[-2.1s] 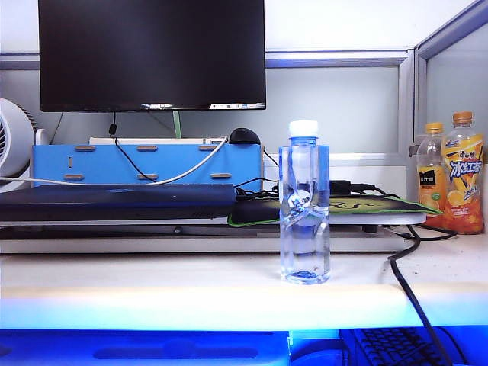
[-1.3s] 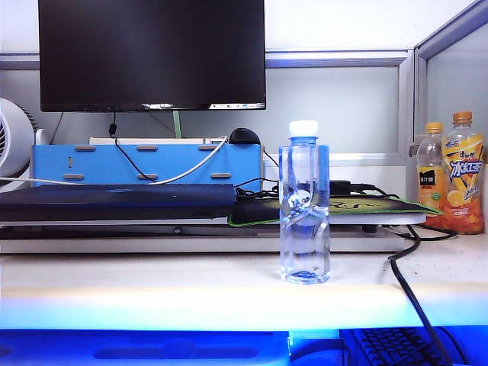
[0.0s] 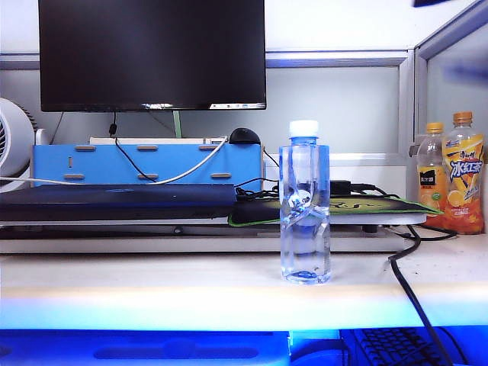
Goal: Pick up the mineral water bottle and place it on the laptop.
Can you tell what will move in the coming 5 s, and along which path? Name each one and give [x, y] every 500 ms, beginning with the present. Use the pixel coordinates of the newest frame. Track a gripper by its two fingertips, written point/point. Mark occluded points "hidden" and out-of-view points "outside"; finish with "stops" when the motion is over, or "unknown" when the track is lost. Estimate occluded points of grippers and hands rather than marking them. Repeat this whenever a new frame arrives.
clear water bottle with white cap: [304, 205] [304, 205] [304, 205] [304, 205] [304, 205] [302, 202] [273, 94] [234, 85] [191, 99] [186, 120] [187, 130]
robot's right gripper: outside/[449, 66] [379, 111]/[434, 130] [320, 144]/[375, 151] [275, 165]/[326, 170] [262, 198]/[311, 200] [278, 197]/[299, 197] [255, 69]/[275, 72] [214, 65]/[232, 69] [171, 91]/[189, 95] [165, 112]/[183, 115] [164, 125]/[184, 127]

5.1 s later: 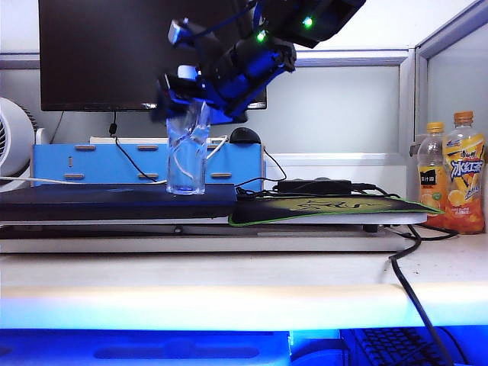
robot's right gripper: [151, 118]/[193, 123] [149, 80]/[192, 88] outside outside outside outside outside outside outside outside outside

